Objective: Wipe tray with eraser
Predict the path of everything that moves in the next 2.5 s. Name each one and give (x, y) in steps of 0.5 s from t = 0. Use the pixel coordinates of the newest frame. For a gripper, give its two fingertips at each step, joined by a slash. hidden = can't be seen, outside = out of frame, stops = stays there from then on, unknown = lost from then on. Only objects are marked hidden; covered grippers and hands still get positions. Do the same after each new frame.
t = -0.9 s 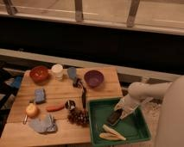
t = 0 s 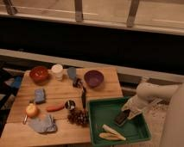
dark rectangular eraser: (122, 118) (122, 119) (121, 121) (120, 118) (114, 118) (120, 122)
robot's right gripper: (127, 113)/(130, 116) (119, 109)/(121, 112) (120, 117)/(122, 120) (126, 112)/(129, 115) (118, 110)/(120, 113) (123, 117)/(125, 120)

